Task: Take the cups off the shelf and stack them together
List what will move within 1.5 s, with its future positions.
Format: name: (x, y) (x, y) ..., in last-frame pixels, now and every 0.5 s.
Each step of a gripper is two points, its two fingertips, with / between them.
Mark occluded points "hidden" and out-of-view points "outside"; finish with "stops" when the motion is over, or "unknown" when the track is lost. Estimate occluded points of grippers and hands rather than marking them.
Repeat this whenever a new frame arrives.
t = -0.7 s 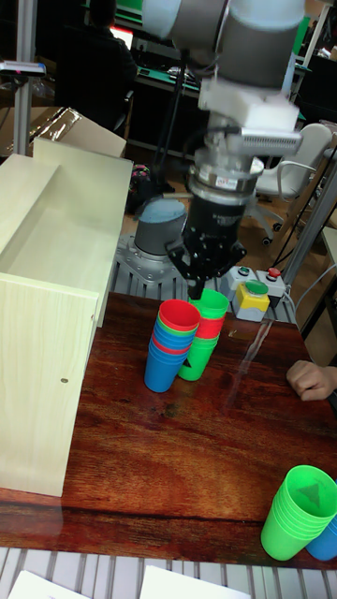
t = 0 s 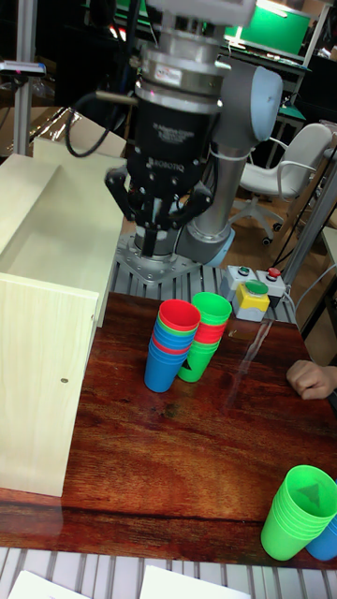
black robot gripper: (145, 255)/(151, 256) (144, 241)/(150, 242) (157, 244)/(162, 245) (173, 248)/(178, 249)

